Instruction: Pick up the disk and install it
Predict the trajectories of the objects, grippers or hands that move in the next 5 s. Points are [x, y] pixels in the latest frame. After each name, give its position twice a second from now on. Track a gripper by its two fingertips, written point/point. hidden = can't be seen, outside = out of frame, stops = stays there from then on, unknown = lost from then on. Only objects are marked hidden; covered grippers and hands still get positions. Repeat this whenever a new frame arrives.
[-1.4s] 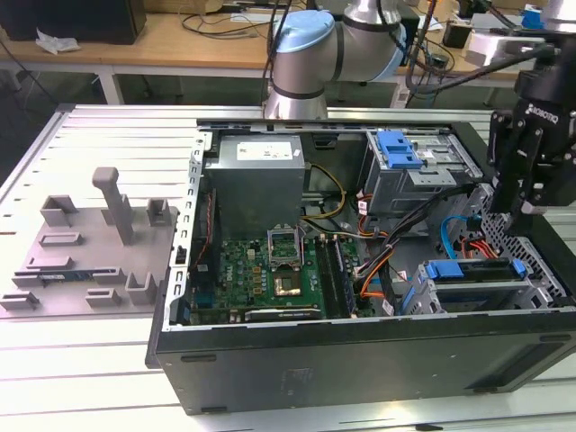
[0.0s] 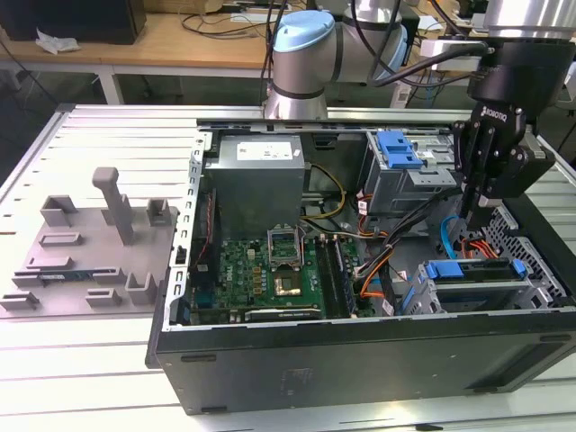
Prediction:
gripper: [469, 217]/[477, 225] [469, 218]/[477, 225] [468, 219]/[475, 226] [468, 221]/[472, 225] [468, 221]/[472, 225] [469, 222]/[471, 225] [469, 222]/[471, 225] [472, 229]/[474, 232] [474, 236]/[477, 239] [477, 242]/[480, 246] [480, 245]/[482, 249]

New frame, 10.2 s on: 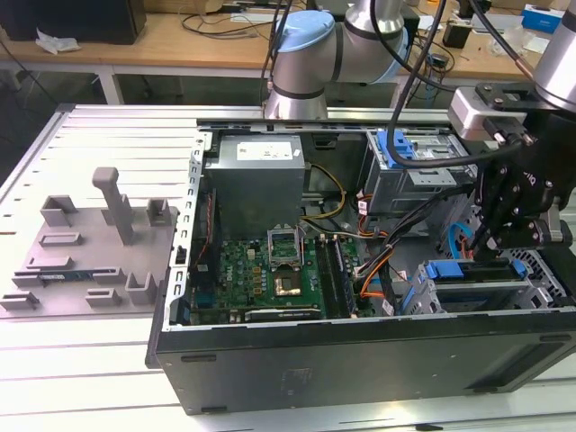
gripper: [480, 250]/[482, 255] [480, 251]/[482, 256] [480, 252]/[482, 256] [480, 253]/[482, 257] [481, 254]/[483, 258] [481, 255]/[483, 259] [480, 256]/[482, 261] [478, 259]/[480, 263] [475, 255]/[480, 266] [480, 230]/[494, 257] [480, 222]/[491, 243]

